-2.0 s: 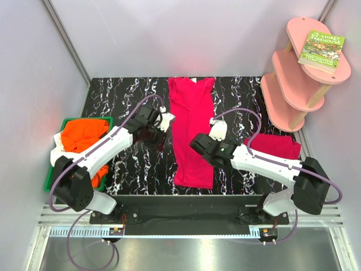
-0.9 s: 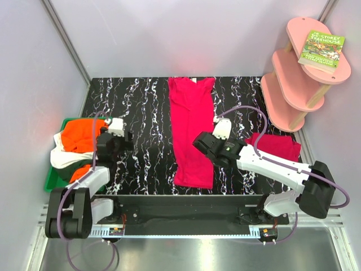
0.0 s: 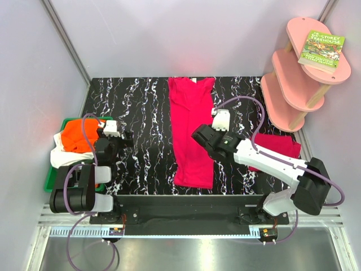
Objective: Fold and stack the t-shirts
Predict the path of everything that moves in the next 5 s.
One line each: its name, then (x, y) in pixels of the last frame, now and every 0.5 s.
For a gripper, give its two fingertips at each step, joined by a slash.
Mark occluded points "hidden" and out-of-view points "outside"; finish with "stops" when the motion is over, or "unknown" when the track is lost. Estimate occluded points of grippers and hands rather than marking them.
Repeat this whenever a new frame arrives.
robot's left gripper: (114, 130)/(131, 131) (114, 130)/(131, 131) (117, 129)/(136, 130) (144, 136)/(162, 133) (159, 172)/(177, 173) (164, 176)/(174, 176) (169, 175)/(180, 175) (168, 176)/(179, 176) (171, 180)/(180, 180) (176, 182)/(176, 182) (176, 182)/(176, 182)
robot's right gripper: (217, 139)/(224, 140) (225, 139)/(233, 139) (232, 145)/(241, 145) (228, 146)/(237, 146) (226, 150)/(236, 151) (227, 152)/(236, 153) (226, 153)/(235, 154) (226, 154)/(235, 154) (226, 154)/(234, 155) (224, 157)/(232, 157) (218, 171)/(229, 173)

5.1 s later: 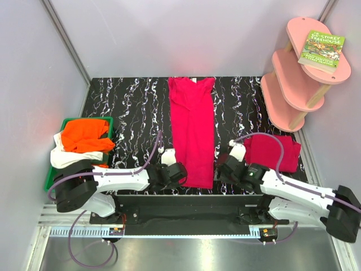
bright pink t-shirt: (192, 132) (192, 132) (192, 132) (192, 133) (193, 134) (193, 132) (192, 121) (192, 119) (192, 117) stops
robot's left gripper: (176, 182)/(176, 182) (176, 182)/(176, 182) (176, 182)/(176, 182) (176, 182)/(176, 182) (176, 183)/(176, 183) (178, 178)/(178, 178) (179, 153)/(179, 153) (172, 140)/(172, 140) (165, 126)/(165, 126) (172, 121)/(172, 121) (165, 121)/(174, 121)
robot's right gripper: (215, 174)/(226, 175) (207, 178)/(217, 179) (209, 182)/(217, 183) (211, 183)/(211, 183) (216, 189)/(216, 189) (215, 178)/(215, 178) (219, 152)/(219, 152) (216, 135)/(216, 135) (209, 120)/(209, 120) (213, 119)/(213, 119) (209, 121)/(216, 121)

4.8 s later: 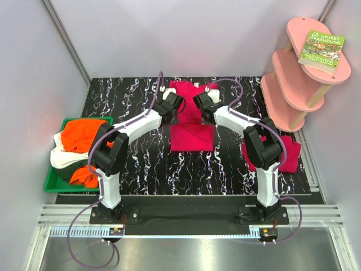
robot's left gripper: (171, 121)/(171, 121) (158, 117)/(175, 114) (162, 134)/(178, 132) (162, 140)/(177, 138) (162, 141)/(177, 140) (162, 141)/(177, 140) (163, 141)/(177, 140) (163, 140)/(178, 139) (164, 140)/(178, 139) (167, 140)/(182, 139) (173, 143)/(187, 142)
robot's right gripper: (211, 121)/(211, 121) (210, 116)/(221, 117) (204, 132)/(215, 132) (204, 115)/(212, 116) (201, 116)/(209, 117) (205, 120)/(205, 120) (208, 117)/(208, 117) (214, 117)/(214, 117) (209, 119)/(221, 121) (210, 124)/(225, 127) (210, 146)/(223, 148)

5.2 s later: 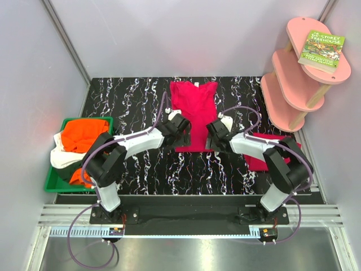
bright pink t-shirt: (195, 116) (195, 116) (195, 116) (195, 116) (194, 115) (194, 115) (194, 115) (195, 117) (195, 119) (192, 131) (190, 137)
robot's left gripper: (173, 144)/(187, 143) (174, 148)/(189, 147) (175, 150)/(190, 149) (175, 151)/(190, 150) (175, 151)/(190, 150) (175, 151)/(190, 150) (176, 152)/(190, 151) (180, 150)/(188, 149) (183, 152)/(183, 152) (178, 170)/(178, 170) (178, 174)/(178, 174)
robot's right gripper: (210, 146)/(223, 148) (214, 142)/(226, 144) (214, 152)/(226, 154) (211, 148)/(223, 150) (213, 146)/(223, 148) (215, 145)/(221, 146) (216, 145)/(216, 145) (216, 147)/(216, 147) (215, 151)/(215, 151) (215, 169)/(215, 169) (218, 170)/(223, 172)

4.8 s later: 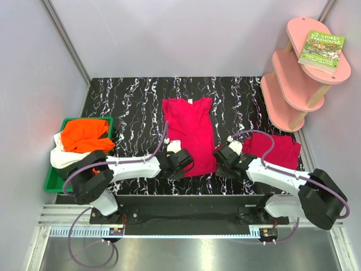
bright pink t-shirt: (190, 137) (190, 137) (190, 137) (190, 137) (190, 137) (190, 137) (197, 140) (199, 140) (200, 136) (200, 128) (199, 125)
robot's left gripper: (179, 175)/(179, 175) (178, 174)/(178, 174) (177, 174)/(177, 174) (177, 174)/(177, 174) (177, 174)/(177, 174) (177, 174)/(177, 174) (177, 174)/(177, 174) (177, 171)/(177, 171) (178, 167)/(178, 167) (179, 150)/(179, 150) (177, 126)/(177, 126)
robot's right gripper: (218, 172)/(220, 173) (218, 170)/(224, 171) (215, 165)/(224, 167) (213, 168)/(222, 169) (213, 168)/(218, 169) (211, 169)/(213, 169) (215, 174)/(215, 174) (217, 175)/(217, 175) (216, 165)/(216, 165) (217, 148)/(217, 148) (221, 124)/(221, 124)

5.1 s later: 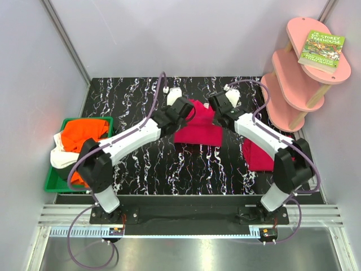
bright pink t-shirt: (199, 125) (199, 123) (200, 118) (200, 116) (199, 112) (199, 111) (199, 111) (197, 118) (194, 132) (195, 140) (196, 141)
robot's left gripper: (178, 121)/(178, 121) (179, 108)/(179, 108) (180, 104)/(180, 104) (179, 101)/(179, 101) (167, 100)/(184, 98) (166, 114)/(183, 112) (172, 119)/(189, 116) (176, 128)/(185, 126) (176, 150)/(181, 150) (166, 155)/(181, 154) (184, 145)/(197, 145)
robot's right gripper: (221, 121)/(221, 121) (222, 113)/(222, 113) (221, 107)/(221, 107) (218, 104)/(218, 104) (221, 100)/(229, 103) (212, 111)/(221, 113) (210, 122)/(219, 125) (210, 127)/(217, 130) (205, 145)/(213, 147) (208, 135)/(222, 138) (214, 146)/(226, 147)

